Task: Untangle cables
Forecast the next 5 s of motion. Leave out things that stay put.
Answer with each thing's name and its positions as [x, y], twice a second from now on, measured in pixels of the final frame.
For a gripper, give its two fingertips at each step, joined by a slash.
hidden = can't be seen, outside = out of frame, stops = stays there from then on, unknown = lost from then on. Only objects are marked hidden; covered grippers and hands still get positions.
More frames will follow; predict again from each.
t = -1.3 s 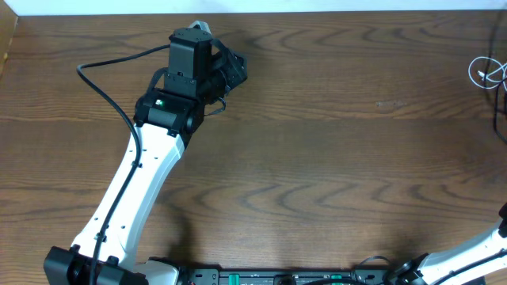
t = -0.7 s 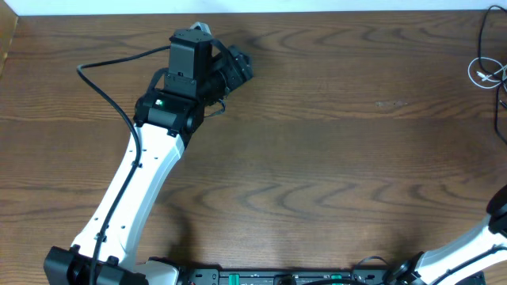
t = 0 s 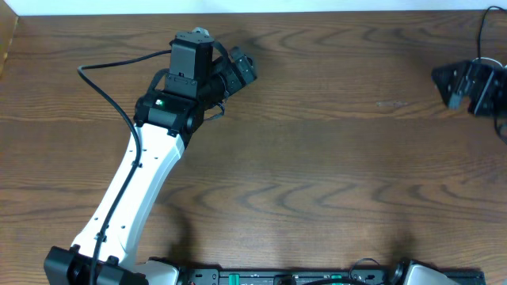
robot's left gripper: [220, 81]/[253, 61] [220, 81]/[253, 61] [220, 81]/[253, 61] [220, 81]/[253, 61] [220, 81]/[253, 61] [220, 81]/[253, 61] [219, 80]/[252, 61] [205, 82]/[239, 63] [134, 91]/[180, 84] [146, 147]/[189, 147] [146, 161]/[187, 160]
robot's right gripper: [433, 73]/[477, 80] [435, 98]/[484, 105] [411, 97]/[469, 88] [388, 142]/[437, 134] [376, 158]/[421, 152] [373, 162]/[416, 156] stops

